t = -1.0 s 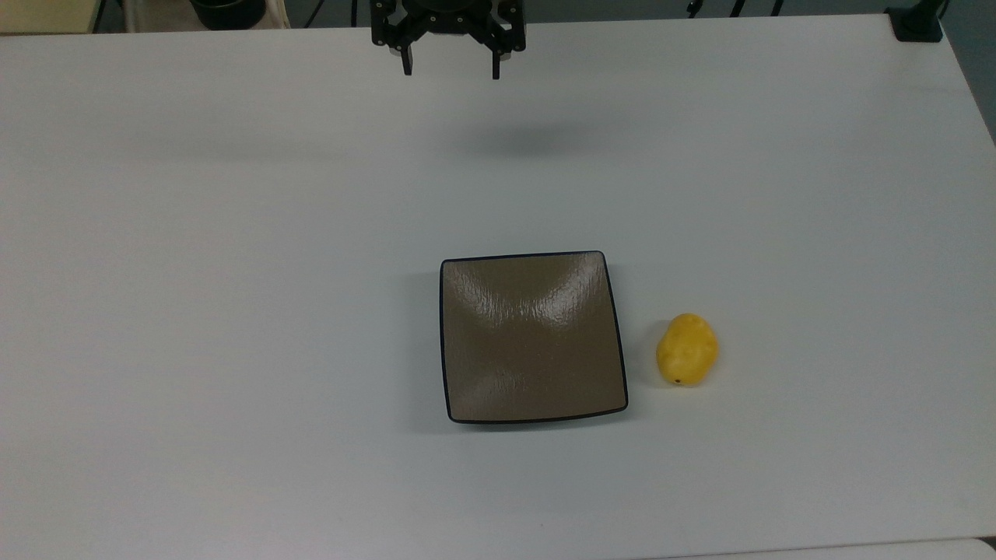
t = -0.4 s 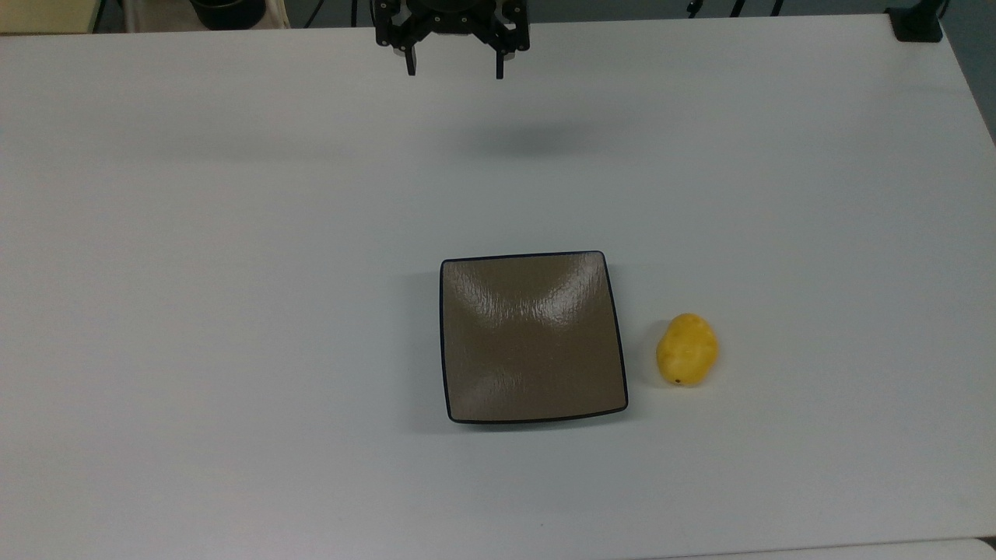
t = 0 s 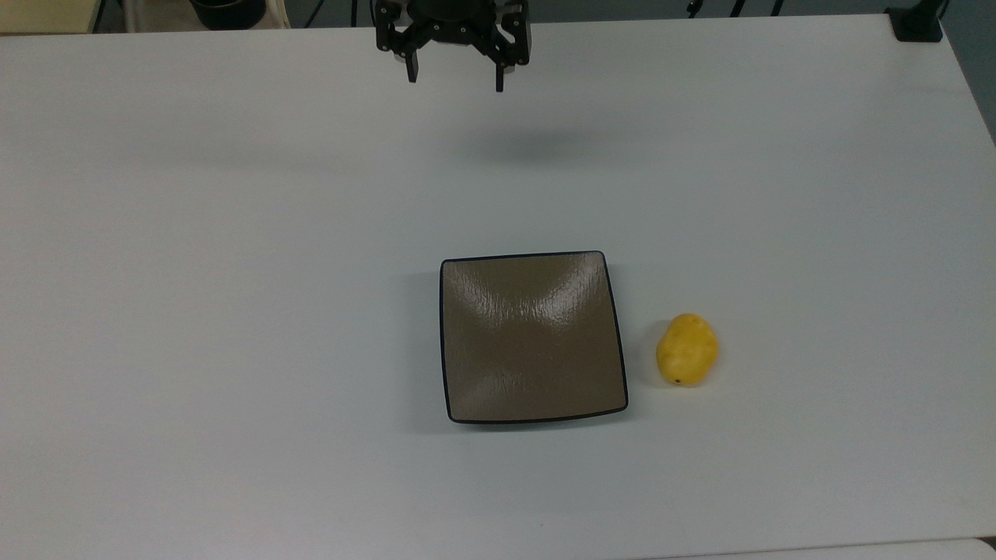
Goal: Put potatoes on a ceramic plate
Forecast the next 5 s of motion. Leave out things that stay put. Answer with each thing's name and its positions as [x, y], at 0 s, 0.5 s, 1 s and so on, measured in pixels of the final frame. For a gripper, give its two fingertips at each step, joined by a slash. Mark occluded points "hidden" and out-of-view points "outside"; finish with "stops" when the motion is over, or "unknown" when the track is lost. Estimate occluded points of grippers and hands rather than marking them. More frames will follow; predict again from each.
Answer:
yellow potato: [686, 350] [686, 350] [686, 350] [686, 350] [686, 350] [686, 350] [686, 350] [682, 350] [682, 346] [681, 337] [634, 320]
gripper: [418, 77]/[497, 85] [442, 104]/[519, 123] [526, 164]/[606, 181] [593, 224]/[674, 240] [622, 292]/[699, 307] [650, 320]/[725, 333] [645, 340]/[718, 352] [657, 348]/[711, 357] [660, 348]/[715, 357] [666, 337]/[725, 346] [608, 313]/[668, 325]

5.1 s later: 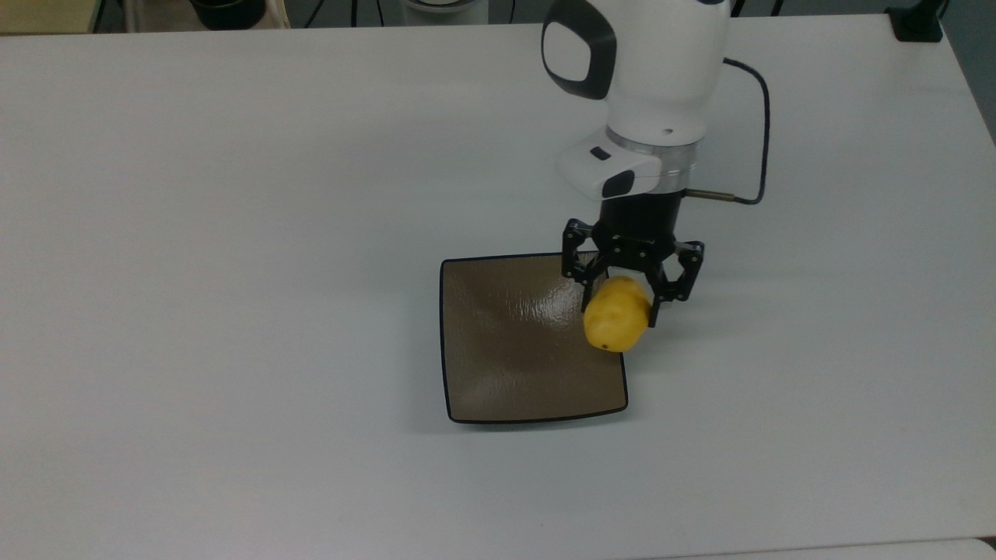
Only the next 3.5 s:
yellow potato: [616, 314] [547, 336] [532, 324] [532, 312] stops
gripper: [591, 310]/[650, 322] [539, 315]/[608, 334] [528, 308]/[600, 330] [477, 236]/[550, 255] [443, 187]/[517, 199] [380, 85]/[459, 96] [364, 66]/[445, 71] [351, 57]/[432, 63]

